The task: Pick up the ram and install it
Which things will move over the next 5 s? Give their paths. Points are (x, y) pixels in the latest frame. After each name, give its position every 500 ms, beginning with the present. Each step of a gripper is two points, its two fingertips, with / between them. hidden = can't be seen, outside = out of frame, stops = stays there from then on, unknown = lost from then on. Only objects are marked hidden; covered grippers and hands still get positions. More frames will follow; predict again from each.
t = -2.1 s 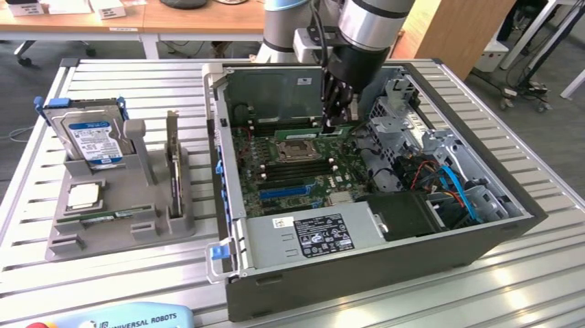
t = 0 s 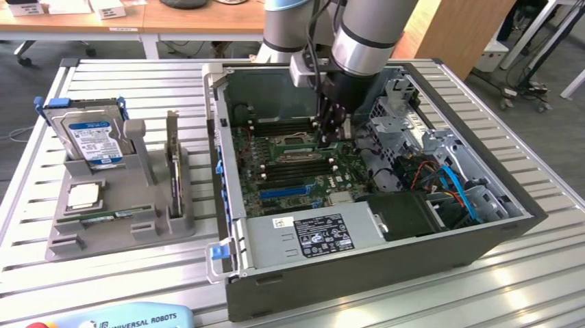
green RAM stick: (312, 145) (310, 147) (310, 149) (310, 151) (309, 153) (308, 155) (307, 156) (306, 159) stops
black robot gripper: (325, 146)/(324, 141) (325, 147)/(324, 143) (324, 149)/(324, 145) (324, 151)/(324, 147) (324, 153)/(323, 149) (323, 155)/(322, 151) (323, 156)/(322, 153) (322, 159)/(321, 155) stops

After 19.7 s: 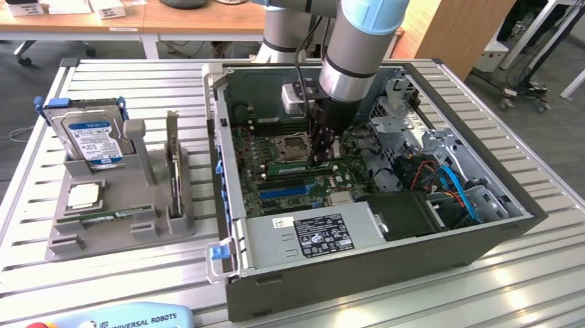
black robot gripper: (314, 167)/(314, 163) (314, 168)/(314, 164) (314, 168)/(314, 164) (314, 169)/(314, 165) (315, 170)/(313, 164) (315, 170)/(313, 161) (316, 167)/(313, 158) (318, 162)/(314, 152) (320, 156)/(316, 145) (322, 150)/(318, 139) (323, 148)/(319, 137)

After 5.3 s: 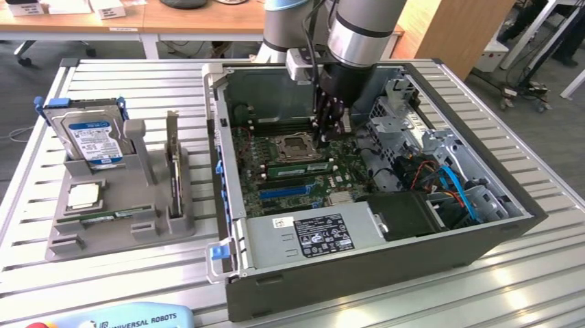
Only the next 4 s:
black robot gripper: (323, 148)/(319, 137) (323, 147)/(319, 137) (323, 147)/(319, 137) (323, 146)/(319, 138) (323, 145)/(320, 139) (323, 144)/(321, 140) (326, 144)/(324, 140) (332, 144)/(330, 140) (338, 143)/(337, 140)

